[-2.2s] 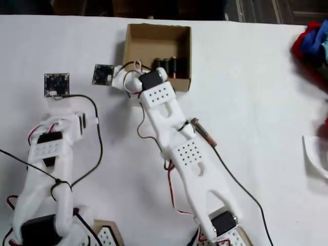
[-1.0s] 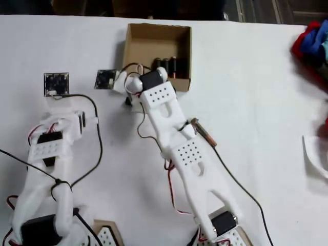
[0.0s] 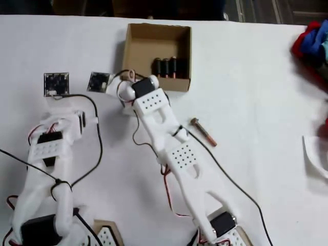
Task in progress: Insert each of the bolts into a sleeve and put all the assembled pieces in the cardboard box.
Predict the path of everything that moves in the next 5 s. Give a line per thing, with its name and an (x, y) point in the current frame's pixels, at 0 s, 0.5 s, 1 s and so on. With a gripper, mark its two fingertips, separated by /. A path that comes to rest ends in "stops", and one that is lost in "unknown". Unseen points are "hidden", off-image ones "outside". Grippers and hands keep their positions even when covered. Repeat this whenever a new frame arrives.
black sleeve: hidden hidden hidden hidden hidden (143, 125) (154, 136) (161, 143) (170, 139) (204, 130) (247, 137)
left gripper: (68, 126)/(59, 126) (67, 126)/(59, 126) (61, 126)/(53, 127) (54, 127)/(46, 129) (51, 128)/(44, 130) (51, 128)/(44, 130) (51, 128)/(44, 130) (51, 128)/(44, 130) (55, 128)/(47, 130) (70, 128)/(62, 128) (107, 130)/(97, 128)
right gripper: (129, 108)/(131, 99) (131, 108)/(135, 99) (131, 108)/(138, 101) (126, 106)/(133, 101) (123, 106)/(130, 101) (134, 120)/(141, 114) (153, 140)/(159, 135) (159, 146)/(166, 142) (168, 143)/(174, 139) (201, 133)/(208, 130) (244, 139)/(251, 138)

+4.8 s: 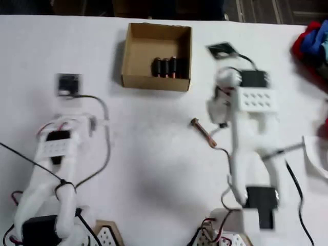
copper-colored bolt: (203, 132) (203, 132) (203, 132) (203, 132) (184, 136) (157, 107) hidden hidden hidden (138, 58) (146, 60)
black sleeve: (224, 124) hidden hidden hidden hidden hidden hidden (210, 125) (210, 122) (196, 120) (183, 115)
left gripper: (78, 128)/(70, 128) (147, 122)/(136, 119) (185, 120)/(174, 119) (203, 126)/(195, 130) (186, 128)/(179, 132) (159, 106)/(153, 106) (139, 66)/(133, 63) (140, 62)/(133, 60) (155, 65)/(147, 61) (142, 65)/(133, 61) (151, 64)/(142, 60)
right gripper: (221, 127)/(228, 124) (260, 147)/(267, 147) (275, 154)/(281, 155) (282, 157)/(288, 159) (282, 156)/(289, 158) (282, 156)/(289, 158) (240, 140)/(247, 139) (204, 125)/(213, 121) (204, 122)/(213, 119) (190, 120)/(198, 116) (177, 114)/(185, 110)

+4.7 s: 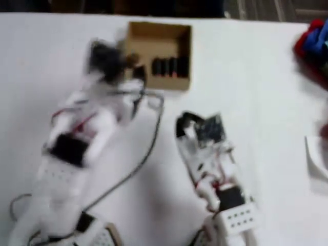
copper-colored bolt: (132, 63) (154, 58) (167, 64) (177, 74) (185, 81) (185, 84) (185, 88) (186, 95) (188, 101) (196, 114) (196, 116)
black sleeve: (186, 118) (180, 112) hidden hidden hidden hidden hidden hidden hidden (196, 113) (195, 116)
left gripper: (139, 67)/(130, 64) (159, 62)/(150, 58) (172, 68)/(162, 64) (182, 77)/(172, 73) (190, 85)/(180, 81) (190, 87)/(180, 83) (190, 90)/(180, 86) (192, 94)/(180, 89) (193, 99)/(181, 92) (187, 96)/(169, 84) (149, 82)/(130, 75)
right gripper: (180, 118)/(188, 114) (174, 112)/(183, 107) (174, 110)/(183, 105) (174, 110)/(183, 105) (177, 109)/(186, 104) (181, 108)/(191, 104) (183, 109)/(193, 104) (184, 108)/(193, 104) (184, 108)/(194, 104) (191, 108)/(200, 105) (191, 111)/(200, 109)

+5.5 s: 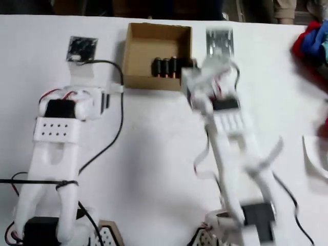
copper-colored bolt: (192, 69) (169, 61) (146, 53) (146, 63) (148, 65) stops
black sleeve: (190, 68) (168, 60) (146, 53) (146, 61) (148, 64) stops
left gripper: (94, 93)/(76, 91) (88, 108)/(72, 107) (83, 123)/(68, 123) (83, 123)/(68, 123) (84, 124)/(69, 124) (83, 122)/(68, 122) (84, 131)/(67, 131) (92, 166)/(78, 165) (93, 168)/(80, 167) (94, 171)/(81, 170) (95, 173)/(82, 172)
right gripper: (184, 68)/(193, 66) (163, 60)/(171, 58) (142, 51)/(150, 50) (142, 60)/(150, 58) (141, 59)/(154, 57) (163, 54)/(174, 52) (194, 42)/(208, 42) (272, 41)/(287, 45) (245, 89)/(258, 90) (219, 137)/(230, 135) (197, 176)/(207, 171)

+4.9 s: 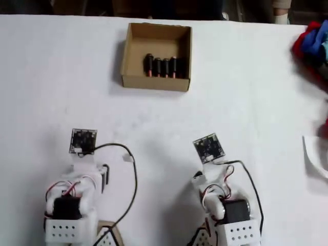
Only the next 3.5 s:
left gripper: (95, 173)/(82, 172) (95, 173)/(82, 172) (95, 173)/(82, 172) (94, 173)/(82, 172) (90, 172)/(82, 172) (87, 172)/(82, 172) stops

